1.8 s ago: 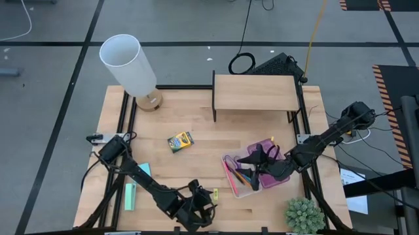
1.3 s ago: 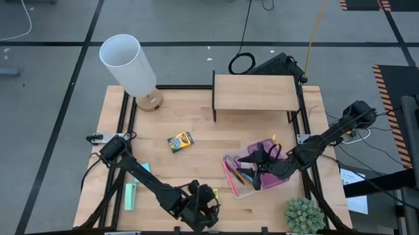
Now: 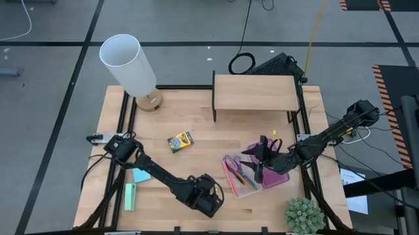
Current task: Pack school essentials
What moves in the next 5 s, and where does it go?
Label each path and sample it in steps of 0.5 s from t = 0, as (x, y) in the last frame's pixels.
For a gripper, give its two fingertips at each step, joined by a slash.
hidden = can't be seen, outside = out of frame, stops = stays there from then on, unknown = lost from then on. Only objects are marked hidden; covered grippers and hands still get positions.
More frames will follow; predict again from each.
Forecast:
robot's left gripper: (206, 187)/(215, 194) (211, 189)/(219, 196) (211, 187)/(216, 193) (209, 187)/(212, 191) (208, 186)/(214, 193) (211, 185)/(220, 195) (212, 185)/(217, 192) (214, 189)/(215, 194) (213, 192)/(214, 198) (209, 189)/(213, 199) (210, 190)/(216, 198)

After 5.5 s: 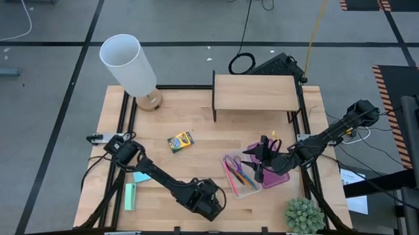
robot's left gripper: (209, 191)/(216, 199) (210, 193)/(214, 198) (212, 194)/(214, 197) (213, 193)/(215, 197) (215, 189)/(216, 193) (219, 179)/(220, 184) (221, 176)/(221, 181) (222, 189)/(222, 194) (224, 187)/(224, 192) (224, 185)/(224, 190) (224, 181)/(224, 191)
robot's right gripper: (241, 161)/(243, 153) (241, 161)/(243, 153) (241, 161)/(243, 153) (241, 160)/(243, 152) (241, 160)/(242, 152) (242, 163)/(243, 155) (239, 182)/(237, 174) (226, 191)/(225, 185) (224, 192)/(223, 188) (224, 192)/(223, 190) (224, 193)/(224, 193)

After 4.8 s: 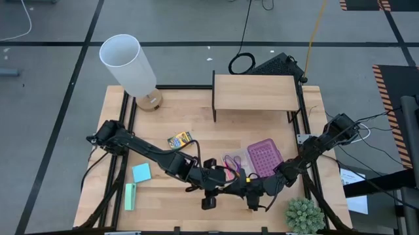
small yellow eraser: (224, 188) (225, 196) (231, 190) (241, 181) hidden hidden hidden hidden hidden hidden hidden
robot's left gripper: (224, 184)/(224, 190) (212, 162)/(213, 176) (207, 156)/(208, 165) (207, 157)/(208, 165) (209, 154)/(210, 161) (209, 154)/(211, 161) (210, 154)/(212, 161) (210, 154)/(212, 162) (210, 154)/(212, 162) (205, 153)/(207, 161) (187, 150)/(190, 158)
robot's right gripper: (224, 193)/(224, 192) (226, 195)/(226, 195) (234, 191)/(234, 190) (242, 181)/(242, 181) (246, 167)/(246, 166) (245, 162)/(245, 162) (245, 164)/(245, 162) (244, 166)/(245, 159) (246, 172)/(246, 166) (244, 175)/(244, 169) (233, 171)/(233, 164)

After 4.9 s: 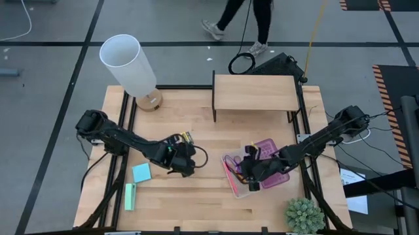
robot's left gripper: (188, 148)/(191, 155) (177, 148)/(183, 158) (172, 142)/(179, 155) (169, 140)/(178, 153) (166, 138)/(175, 151) (166, 138)/(175, 151) (168, 139)/(176, 152) (168, 138)/(175, 151) (174, 144)/(178, 158) (171, 140)/(177, 153) (171, 144)/(176, 157)
robot's right gripper: (236, 173)/(235, 167) (228, 164)/(228, 158) (225, 163)/(225, 155) (222, 158)/(221, 148) (222, 152)/(220, 142) (223, 153)/(221, 143) stops

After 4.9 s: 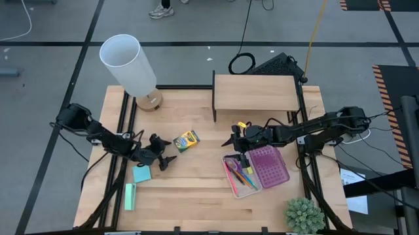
robot's left gripper: (172, 144)/(177, 157) (171, 144)/(176, 157) (171, 144)/(178, 158) (172, 144)/(179, 157) (172, 144)/(179, 157) (174, 144)/(180, 157) (173, 143)/(180, 156) (176, 146)/(182, 160) (175, 134)/(181, 147) stops
robot's right gripper: (223, 156)/(221, 146) (223, 157)/(221, 147) (224, 157)/(221, 147) (224, 156)/(221, 146) (224, 156)/(221, 146) (217, 154)/(215, 143) (196, 155)/(195, 142) (201, 149)/(200, 137) (200, 142)/(198, 131) (196, 145)/(197, 134) (198, 144)/(199, 134)

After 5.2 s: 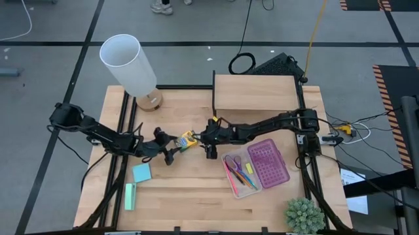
robot's left gripper: (178, 138)/(182, 148) (176, 134)/(181, 142) (176, 133)/(181, 141) (173, 140)/(177, 149) (169, 142)/(173, 151) (173, 144)/(176, 153) (174, 141)/(180, 154) stops

